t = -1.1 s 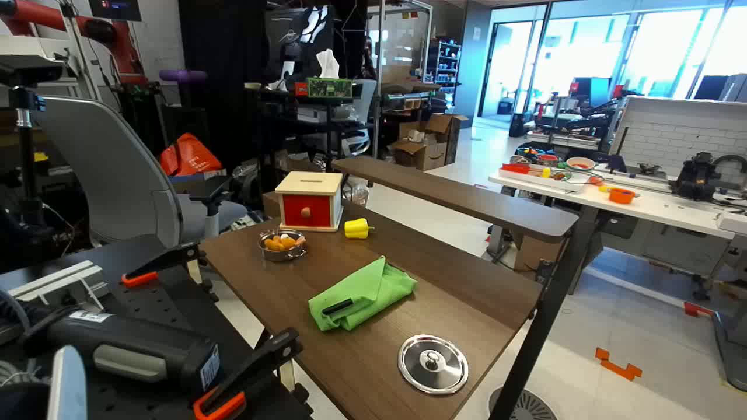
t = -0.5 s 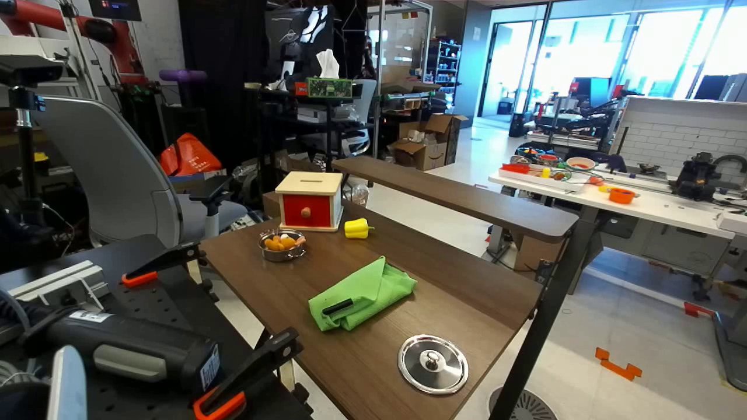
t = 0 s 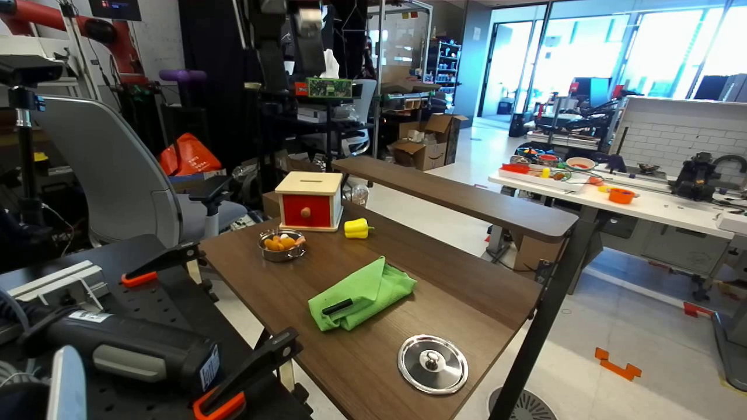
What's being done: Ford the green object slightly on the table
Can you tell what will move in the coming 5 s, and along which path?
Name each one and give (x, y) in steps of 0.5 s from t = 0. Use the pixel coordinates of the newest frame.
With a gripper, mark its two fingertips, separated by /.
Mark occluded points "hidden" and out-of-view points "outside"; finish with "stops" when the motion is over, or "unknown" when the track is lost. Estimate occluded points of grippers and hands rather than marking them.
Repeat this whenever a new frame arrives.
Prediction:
black marker: (337, 307) (337, 307) (337, 307) (337, 307) (337, 307) (339, 309) (342, 316) (346, 322) (347, 325) (348, 325) (360, 330)
gripper: (315, 75)/(282, 91) (357, 202)/(325, 190) (390, 256)/(358, 235) (385, 297)/(354, 273) (383, 313)/(353, 289) (374, 315)/(357, 301) (371, 308)/(370, 308) (378, 312)/(369, 306) (384, 324)/(354, 304) (383, 330)/(350, 309) (377, 330)/(359, 318)

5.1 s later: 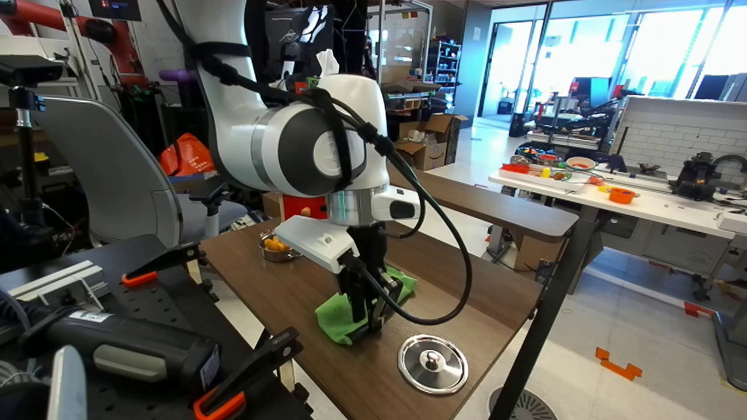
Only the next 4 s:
green cloth: (364, 303) (366, 304) (372, 293) (371, 272) (364, 262) stops
black marker: (362, 331) (362, 326) (372, 302) (360, 261) (346, 247) stops
gripper: (376, 330)/(360, 319) (370, 326)/(368, 325) (379, 301)/(378, 301) (366, 257)/(365, 256) (350, 245)/(349, 245) (352, 245)/(351, 245) (352, 247)/(351, 246) (354, 252)/(351, 251) (367, 254)/(346, 248)

